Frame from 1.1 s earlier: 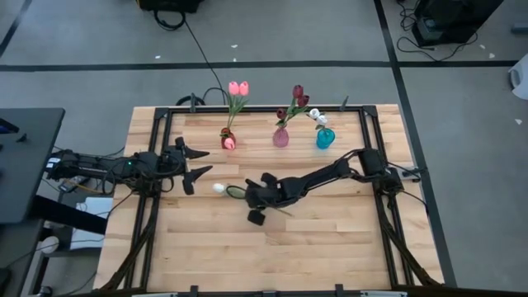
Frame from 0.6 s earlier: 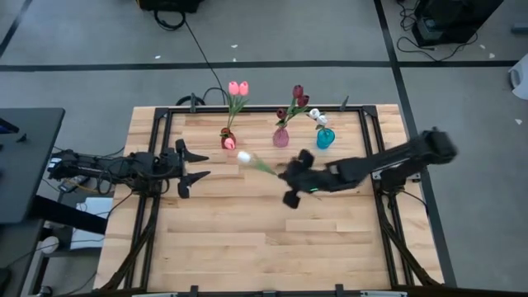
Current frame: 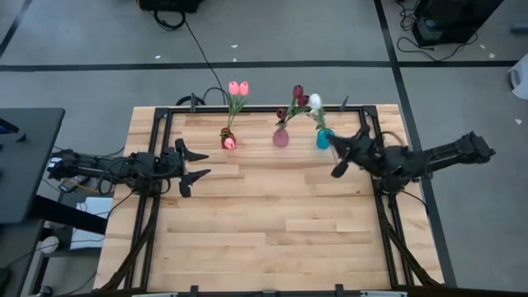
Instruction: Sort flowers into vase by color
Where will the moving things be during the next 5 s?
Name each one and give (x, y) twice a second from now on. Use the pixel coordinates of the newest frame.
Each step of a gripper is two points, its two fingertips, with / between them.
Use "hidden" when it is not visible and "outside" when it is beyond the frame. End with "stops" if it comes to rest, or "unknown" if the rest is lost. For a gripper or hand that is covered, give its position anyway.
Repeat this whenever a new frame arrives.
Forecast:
white tulip with green stem: (323, 125) (340, 96) (335, 93) (330, 102) (325, 110) stops
robot's left gripper: (209, 157)/(211, 170) (208, 154)/(210, 167) (207, 150)/(210, 164) (207, 152)/(210, 165) (207, 153)/(210, 166) (192, 147)/(195, 159) (201, 159)/(201, 172) stops
robot's right gripper: (326, 137)/(326, 137) (338, 109)/(338, 109) (334, 102)/(334, 102) (328, 106)/(329, 106) (326, 120)/(331, 116) (336, 123)/(342, 119) (342, 134)/(346, 130) stops

